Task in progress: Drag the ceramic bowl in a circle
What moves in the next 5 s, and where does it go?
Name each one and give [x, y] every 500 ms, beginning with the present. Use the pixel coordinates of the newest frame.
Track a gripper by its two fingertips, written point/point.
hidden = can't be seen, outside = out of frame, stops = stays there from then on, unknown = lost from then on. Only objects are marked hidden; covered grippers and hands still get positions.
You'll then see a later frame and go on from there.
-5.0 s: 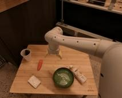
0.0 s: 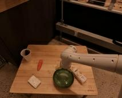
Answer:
green ceramic bowl: [63, 78] [63, 78] [63, 78] [63, 78] [63, 78] [63, 78] [63, 78] [63, 78] [63, 78] [64, 76] [64, 74]
robot's right gripper: [69, 71]/[56, 70] [65, 72]/[59, 71] [62, 72]/[60, 72] [58, 71]/[50, 70] [63, 72]/[50, 71] [63, 74]/[50, 74] [60, 75]/[46, 76] [59, 75]/[46, 76] [59, 75]/[47, 77] [56, 76]/[51, 77] [54, 74]/[53, 75]

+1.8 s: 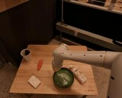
green ceramic bowl: [63, 78] [63, 78] [63, 78] [63, 78] [63, 78] [64, 77] [64, 75] [65, 72] [66, 69] [65, 68] [65, 68]
white plastic bottle: [79, 75] [79, 75] [79, 75] [79, 75] [79, 75] [79, 75] [79, 75] [80, 74] [81, 73] stops
robot's right gripper: [61, 71]/[48, 70] [65, 74]/[51, 73] [60, 75]/[47, 76] [60, 75]/[46, 76] [59, 75]/[46, 77] [57, 76]/[49, 77] [54, 76]/[53, 76] [56, 71]/[55, 72] [55, 73]/[55, 73] [51, 77]/[50, 78] [51, 76]/[50, 76]

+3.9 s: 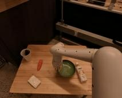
green ceramic bowl: [66, 69] [66, 68] [65, 68] [64, 68] [63, 68] [62, 68] [61, 68] [61, 67] [60, 67] stops
robot's right gripper: [57, 72]/[56, 72] [51, 77]/[50, 77] [51, 76]/[50, 76] [51, 76]/[50, 76] [52, 74]/[51, 74] [50, 74]/[49, 74] [50, 75]/[49, 75] [49, 73]/[48, 73] [51, 73]/[50, 74] [49, 72]/[48, 73] [54, 73]/[53, 73]

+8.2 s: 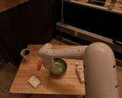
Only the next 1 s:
green ceramic bowl: [58, 67] [59, 66] [64, 65]
robot's right gripper: [50, 72]/[50, 73] [51, 72]/[50, 72] [56, 70]/[56, 70]

